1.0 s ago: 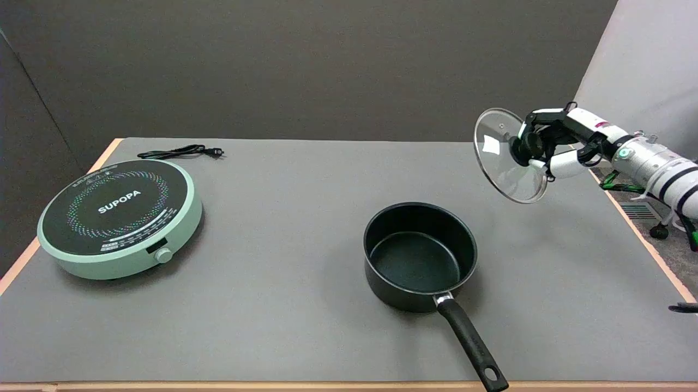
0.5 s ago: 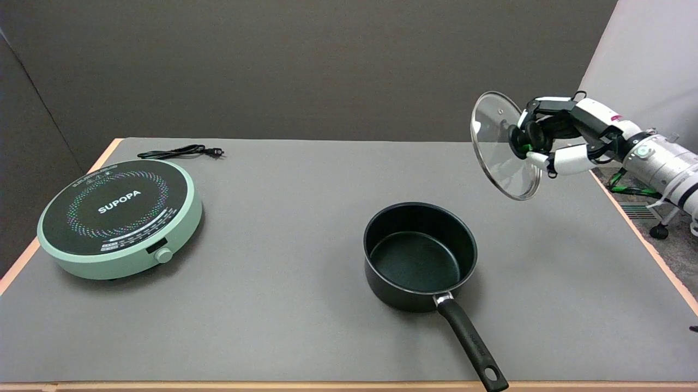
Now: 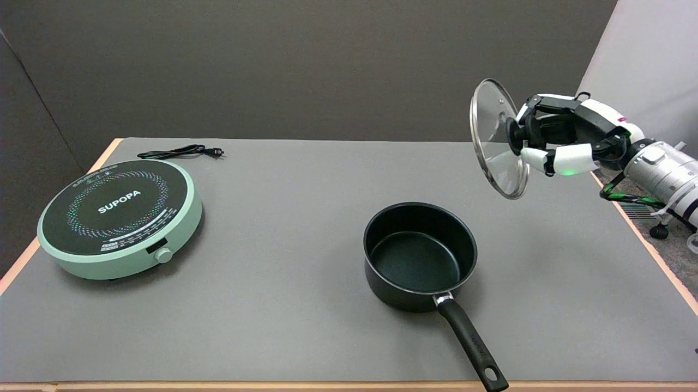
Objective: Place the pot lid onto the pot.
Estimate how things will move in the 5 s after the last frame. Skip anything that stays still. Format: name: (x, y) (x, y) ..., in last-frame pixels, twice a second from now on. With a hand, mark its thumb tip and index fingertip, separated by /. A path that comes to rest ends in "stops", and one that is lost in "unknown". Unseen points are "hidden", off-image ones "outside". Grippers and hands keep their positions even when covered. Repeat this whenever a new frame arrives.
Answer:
glass pot lid with black knob: (499, 139) (497, 149) (495, 159) (482, 178) (467, 199) (451, 220) (442, 228) (436, 231) (430, 235) (425, 240) (420, 245)
five-fingered robot hand: (522, 152)/(514, 125) (520, 164)/(512, 137) (518, 175)/(511, 148) (506, 191)/(496, 165) (492, 208)/(478, 183) (477, 225)/(460, 201) (467, 229)/(446, 207) (460, 229)/(436, 209) (455, 231)/(428, 212) (449, 233)/(420, 217) (444, 235)/(412, 221)

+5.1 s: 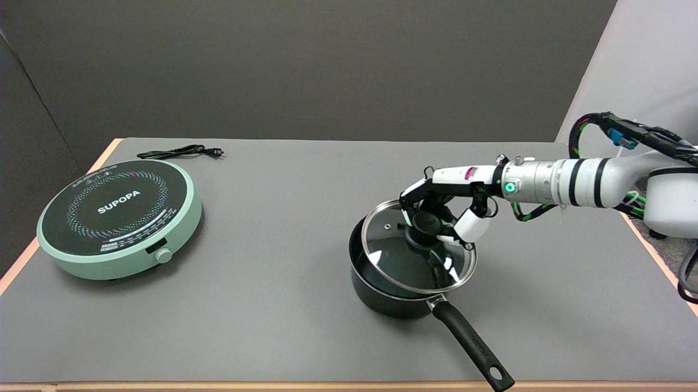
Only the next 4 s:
glass pot lid with black knob: (419, 246) (405, 259) (403, 258) (404, 254) stops
five-fingered robot hand: (443, 235)/(410, 222) (438, 244)/(406, 221) (434, 242)/(400, 218) (432, 234)/(400, 215) (431, 229)/(399, 209) (428, 226)/(395, 202) (422, 216)/(388, 184) (410, 198)/(377, 156) (408, 147)/(377, 100)

